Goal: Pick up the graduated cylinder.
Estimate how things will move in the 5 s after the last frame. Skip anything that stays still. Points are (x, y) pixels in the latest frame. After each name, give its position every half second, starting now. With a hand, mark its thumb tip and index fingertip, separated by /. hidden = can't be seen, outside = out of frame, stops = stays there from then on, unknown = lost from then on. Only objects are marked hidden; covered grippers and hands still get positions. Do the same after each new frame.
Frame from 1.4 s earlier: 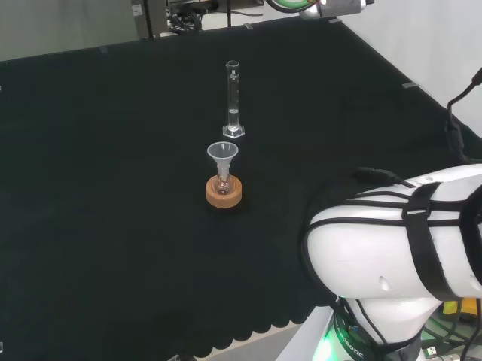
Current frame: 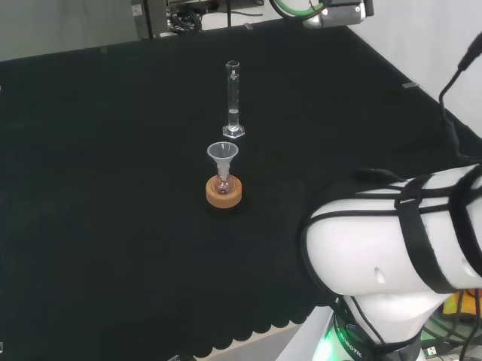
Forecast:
five-fingered robot hand: outside outside (249, 22)/(260, 4) (262, 34)/(274, 10) (258, 48)/(271, 21) (250, 67)/(259, 39) (247, 82)/(252, 55) (244, 91)/(245, 64) (240, 96)/(237, 68) (235, 99)/(231, 70) (230, 102)/(227, 73)

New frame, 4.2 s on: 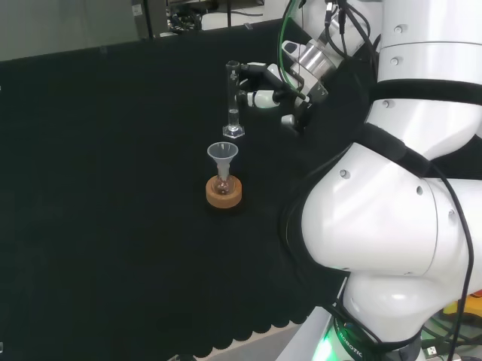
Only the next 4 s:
clear glass graduated cylinder: (233, 101) (233, 101) (233, 101) (233, 101) (234, 101) (235, 101) (237, 99) (243, 93) (249, 86)
five-fingered robot hand: (238, 98)/(233, 69) (233, 100)/(229, 71) (228, 103)/(225, 74) (225, 106)/(222, 79) (225, 103)/(222, 80) (227, 104)/(223, 86) (228, 104)/(224, 90) (233, 98)/(230, 85) (238, 92)/(235, 80)

